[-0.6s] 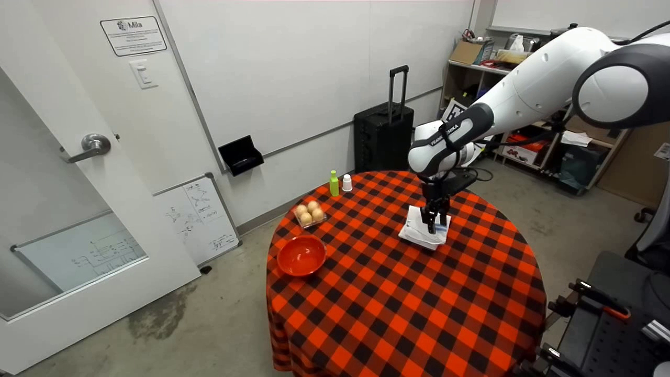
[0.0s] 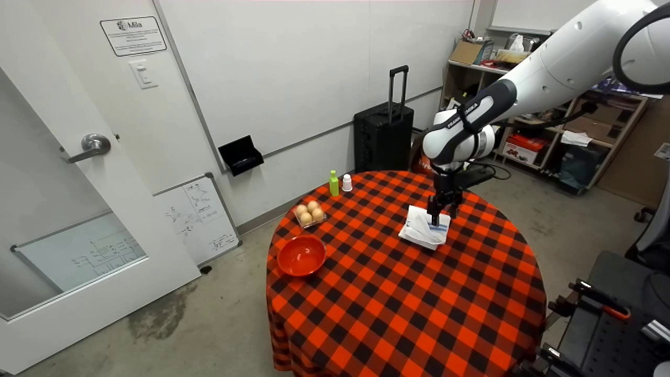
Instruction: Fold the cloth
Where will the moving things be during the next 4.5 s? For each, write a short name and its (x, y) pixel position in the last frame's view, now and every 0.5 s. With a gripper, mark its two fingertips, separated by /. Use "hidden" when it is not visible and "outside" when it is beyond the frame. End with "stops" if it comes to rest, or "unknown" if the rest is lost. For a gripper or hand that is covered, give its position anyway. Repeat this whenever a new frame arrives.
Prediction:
gripper: (454, 218)/(437, 226) (440, 210)/(421, 213) (427, 213)/(408, 216) (425, 214)/(405, 218) (426, 216)/(407, 221) (415, 221)/(395, 226) (414, 224)/(394, 231) (444, 206)/(423, 213) (465, 201)/(446, 212) (482, 192)/(465, 207)

